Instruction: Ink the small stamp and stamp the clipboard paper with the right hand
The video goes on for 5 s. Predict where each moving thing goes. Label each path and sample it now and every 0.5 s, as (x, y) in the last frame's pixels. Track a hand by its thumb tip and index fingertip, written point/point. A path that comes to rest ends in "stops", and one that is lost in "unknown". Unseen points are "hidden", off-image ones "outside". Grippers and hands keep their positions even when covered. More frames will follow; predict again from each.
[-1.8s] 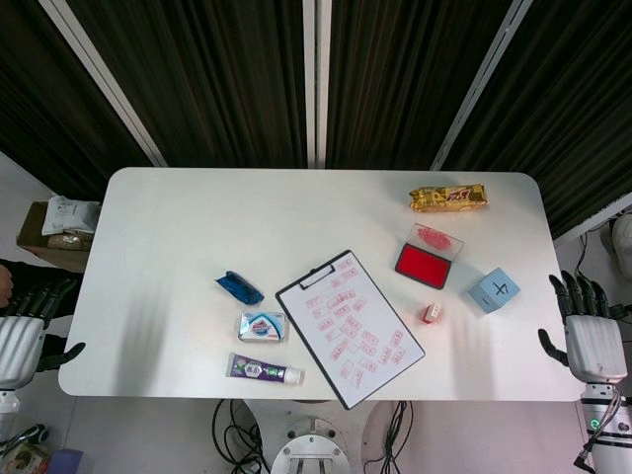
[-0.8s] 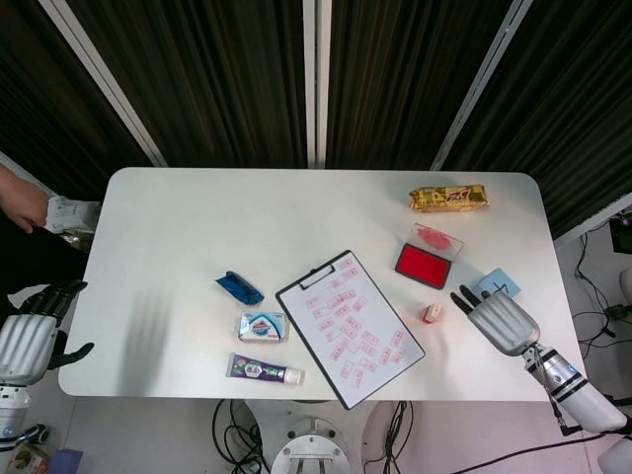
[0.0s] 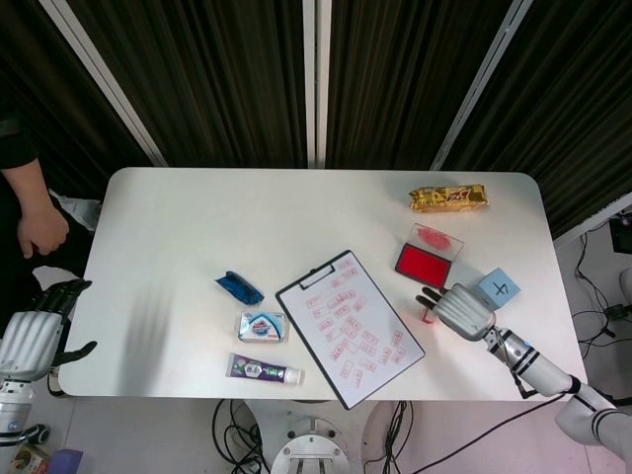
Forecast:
small white and red stamp: (432, 313) (432, 313) (430, 315) (430, 315) (429, 315) (428, 307) (431, 275) (430, 261) stops
right robot hand: (432, 318)/(416, 298) (433, 318)/(418, 300) (433, 318)/(414, 301) (433, 318)/(416, 304) (432, 319)/(418, 306) (431, 311)/(420, 298) (433, 280)/(427, 267) (433, 266)/(426, 253) stops
human hand: (28, 257)/(44, 254) outside (41, 245)/(52, 237) (51, 247)/(64, 241) (49, 261)/(64, 257) (2, 309)/(19, 306) (2, 316)/(15, 311) outside outside (71, 207)/(53, 221) outside

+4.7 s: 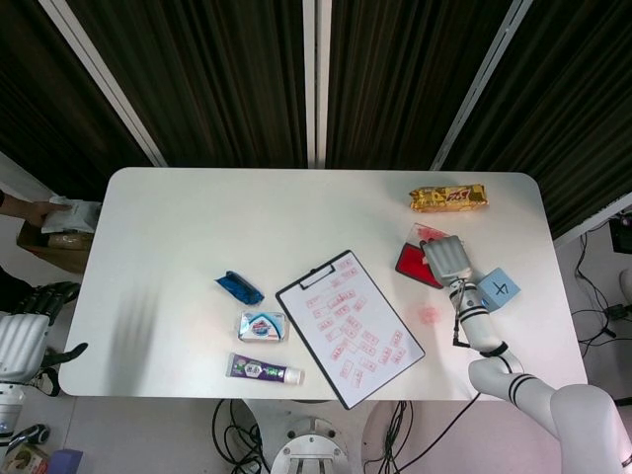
small white and red stamp: (429, 260) (427, 255) (399, 276) (374, 297) (362, 287) (354, 282) (354, 283) (353, 283) (353, 283) (350, 278) (379, 275)
left robot hand: (86, 345)/(79, 284) (88, 344)/(80, 283) (89, 346)/(81, 284) (86, 348)/(77, 286) (81, 346)/(71, 285) (78, 345)/(69, 284) (78, 345)/(68, 284) (76, 346)/(66, 284) (74, 346)/(64, 284) (73, 346)/(61, 284) (80, 346)/(71, 285)
right robot hand: (432, 265)/(425, 253) (430, 262)/(424, 248) (403, 280)/(396, 268) (379, 301)/(368, 289) (366, 291)/(355, 279) (358, 286)/(347, 273) (358, 287)/(346, 274) (357, 287)/(345, 274) (357, 287)/(344, 274) (354, 282)/(344, 270) (385, 279)/(377, 267)

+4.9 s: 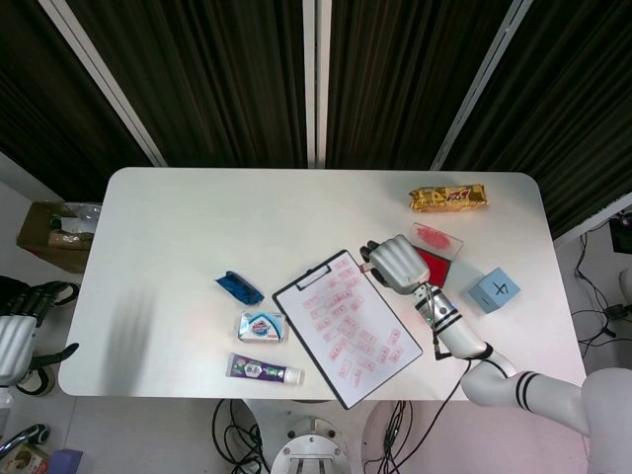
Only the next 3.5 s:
small white and red stamp: (366, 268) (430, 306) (434, 310) stops
left robot hand: (78, 346)/(68, 284) (89, 347)/(81, 285) (88, 349)/(79, 286) stops
right robot hand: (372, 272)/(364, 260) (433, 310)/(426, 298) (438, 315)/(430, 302) (436, 317)/(426, 303) (436, 318)/(425, 304) (436, 319)/(424, 304) (438, 321)/(416, 290) (459, 323)/(434, 275)

